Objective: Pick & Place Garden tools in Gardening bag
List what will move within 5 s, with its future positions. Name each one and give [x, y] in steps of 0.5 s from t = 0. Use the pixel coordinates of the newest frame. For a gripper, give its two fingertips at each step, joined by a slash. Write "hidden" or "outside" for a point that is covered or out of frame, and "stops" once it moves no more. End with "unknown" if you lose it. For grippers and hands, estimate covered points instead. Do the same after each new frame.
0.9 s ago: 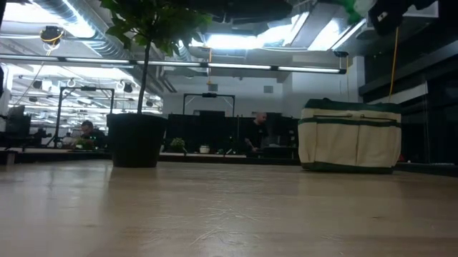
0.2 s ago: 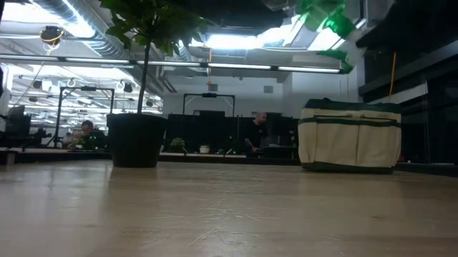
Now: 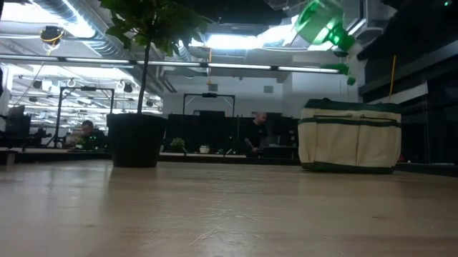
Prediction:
green spray bottle: [328, 36] [330, 62] [335, 81] [340, 94] [343, 98] [344, 100] [346, 105] [352, 109] stops
robot's left gripper: [271, 20]/[279, 20] [270, 23]/[278, 24] [269, 27]/[276, 28] [269, 28]/[276, 30] [269, 28]/[276, 29] [269, 28]/[276, 30] [269, 25]/[277, 26] [268, 21]/[276, 21] outside outside outside
robot's right gripper: [363, 56]/[362, 57] [360, 77]/[361, 76] [366, 101]/[368, 100] [364, 118]/[370, 119] [351, 95]/[363, 104] [349, 59]/[359, 63] [352, 94]/[357, 96] [353, 61]/[355, 65] [369, 70]/[366, 75] [431, 13]/[410, 22] [420, 22]/[400, 30]

